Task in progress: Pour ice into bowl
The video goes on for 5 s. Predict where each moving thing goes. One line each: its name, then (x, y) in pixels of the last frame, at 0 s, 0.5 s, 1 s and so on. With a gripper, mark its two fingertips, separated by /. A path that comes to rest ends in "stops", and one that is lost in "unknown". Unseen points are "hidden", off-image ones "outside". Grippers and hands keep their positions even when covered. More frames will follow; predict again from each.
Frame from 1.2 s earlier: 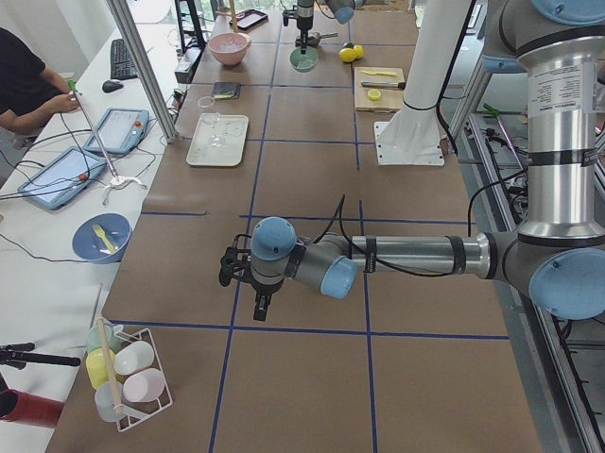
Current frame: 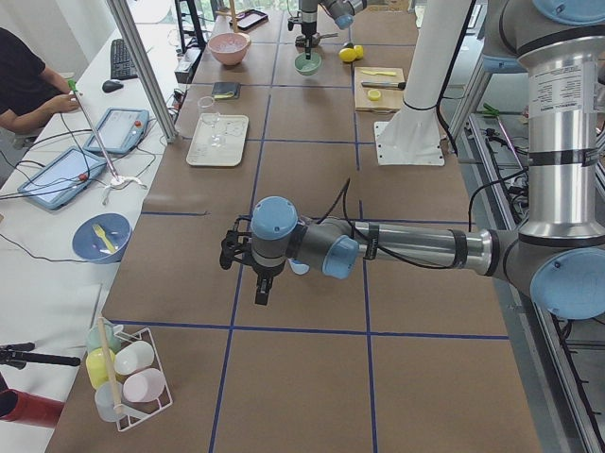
robot's left gripper: (263, 298)/(269, 267) (263, 299)/(270, 267) (263, 298)/(270, 267) (259, 306)/(269, 275) (259, 324)/(269, 291) (269, 329)/(276, 295) (265, 328)/(273, 294) (263, 331)/(270, 297) (276, 326)/(281, 292) (284, 336)/(291, 302) (290, 343)/(296, 308)
robot's right gripper: (310, 59)/(310, 59) (311, 60)/(311, 59) (309, 59)/(310, 54) (303, 41)/(305, 36) (301, 22)/(301, 15) (301, 13)/(299, 5) (298, 12)/(296, 5) (297, 13)/(295, 6) (299, 16)/(296, 8) (303, 13)/(299, 5) (304, 11)/(301, 3)

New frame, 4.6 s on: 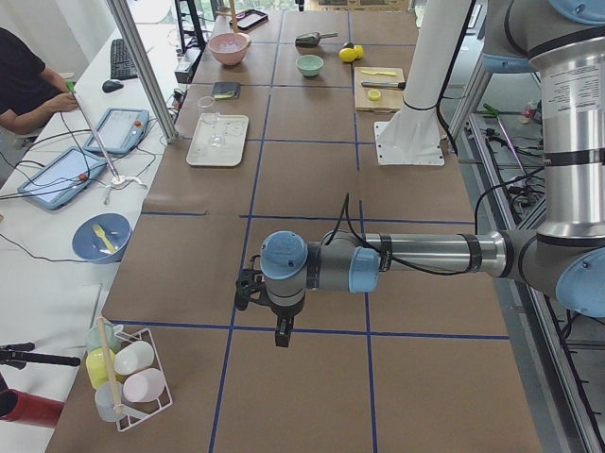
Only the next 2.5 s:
robot's left gripper: (285, 338)/(292, 304) (291, 343)/(296, 308) (291, 338)/(296, 303) (281, 330)/(287, 296) (275, 327)/(281, 293) (266, 321)/(274, 288)

